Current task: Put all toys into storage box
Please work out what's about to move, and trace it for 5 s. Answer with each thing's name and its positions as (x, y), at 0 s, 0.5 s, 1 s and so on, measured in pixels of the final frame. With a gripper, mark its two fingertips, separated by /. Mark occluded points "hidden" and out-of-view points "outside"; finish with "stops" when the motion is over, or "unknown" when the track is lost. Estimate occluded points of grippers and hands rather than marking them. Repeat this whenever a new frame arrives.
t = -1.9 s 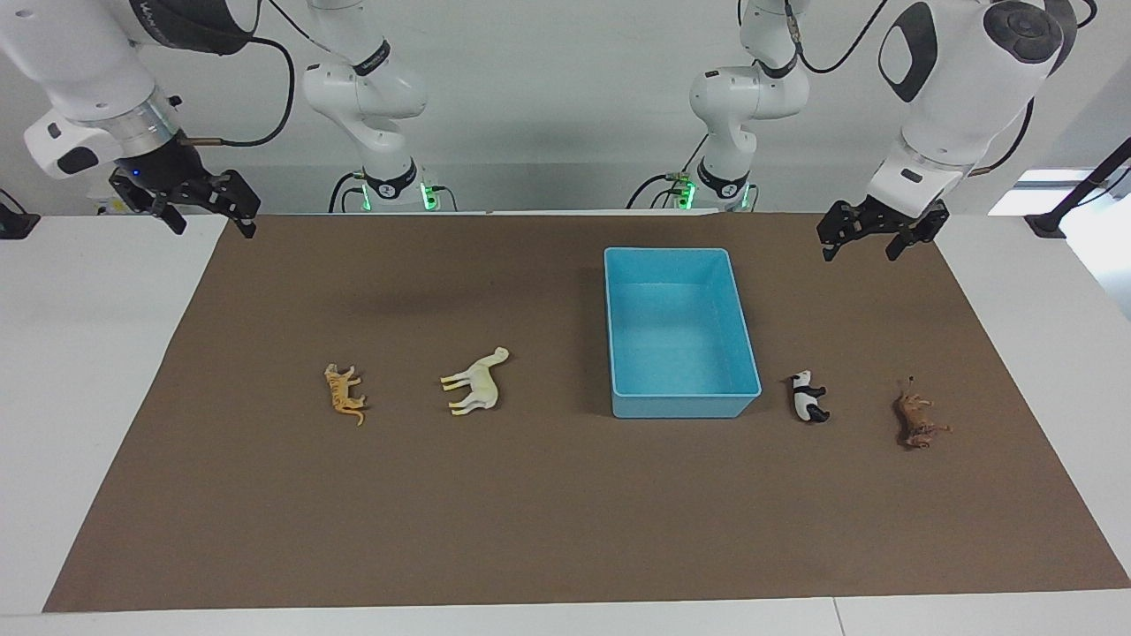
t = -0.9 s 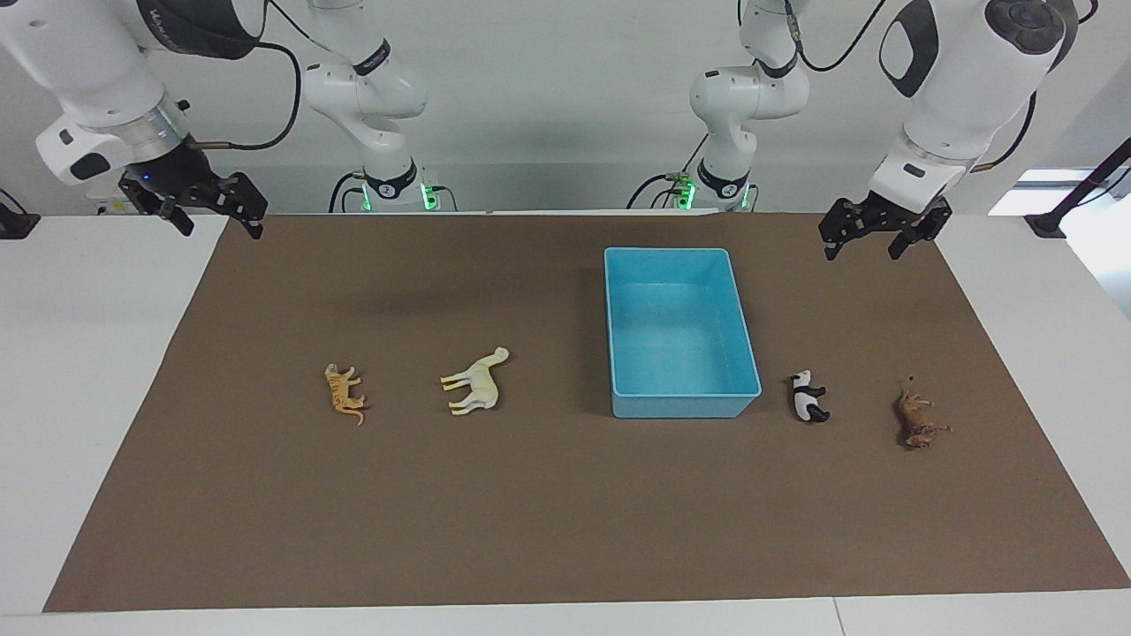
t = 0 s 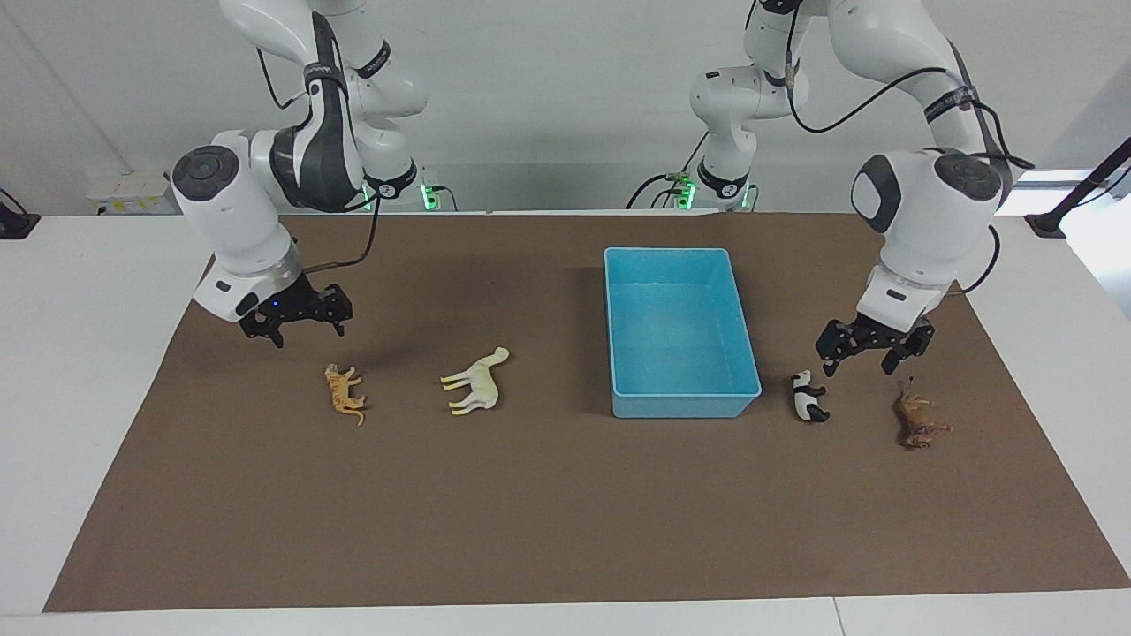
orange toy tiger: (345, 392) (345, 392) (345, 392) (345, 392) (345, 392) (345, 393) (362, 386) (494, 339) (656, 300) (663, 317) (651, 313)
toy panda: (808, 397) (808, 397) (814, 397) (826, 390) (770, 367) (685, 347) (673, 350) stops
robot's left gripper: (833, 373)/(887, 370) (805, 396)/(852, 393) (789, 393)/(832, 389) (807, 394)/(834, 392) (749, 355)/(777, 350) (718, 336)/(767, 331) (908, 379)/(965, 377) (917, 394)/(972, 396) (895, 401)/(949, 405) (889, 406)/(930, 408) (899, 402)/(915, 402)
robot's right gripper: (282, 344)/(338, 333) (295, 386)/(346, 363) (312, 406)/(359, 382) (317, 409)/(364, 384) (322, 408)/(368, 384) (334, 402)/(362, 387) (340, 398)/(368, 384) (473, 336)/(507, 326) (649, 302)/(680, 292) (645, 299)/(696, 288) (545, 338)/(600, 336)

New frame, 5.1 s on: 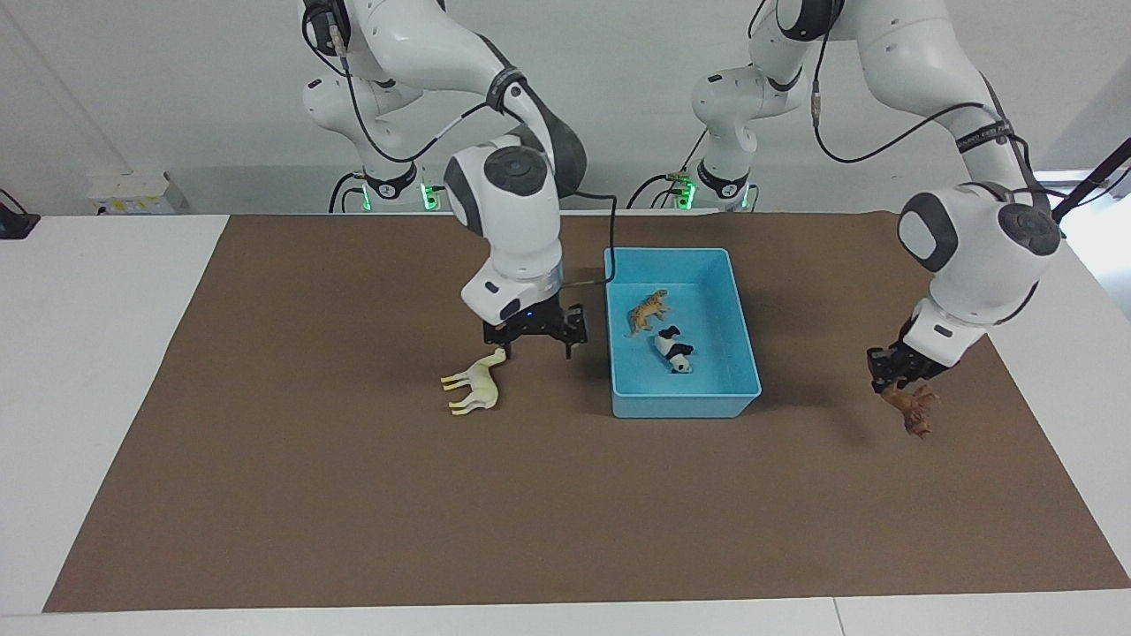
cream toy llama: (477, 382) (477, 382) (475, 385) (472, 387) (472, 390) (555, 347) (673, 317) (694, 351) (705, 373) stops
brown toy lion: (912, 406) (753, 331) (703, 341) stops
robot's left gripper: (885, 391)/(901, 390) (711, 303)/(727, 300) (681, 304)/(711, 298) (718, 279)/(768, 268) (813, 245)/(867, 233) (821, 240)/(878, 231) (826, 225)/(883, 217) stops
robot's right gripper: (518, 352)/(573, 351) (452, 385)/(503, 383) (446, 393)/(494, 389) (457, 400)/(488, 397) (468, 397)/(490, 396) (558, 346)/(584, 344) (672, 321)/(696, 316) (665, 316)/(711, 310) (577, 318)/(634, 320) (372, 344)/(434, 345) (207, 320)/(274, 319)

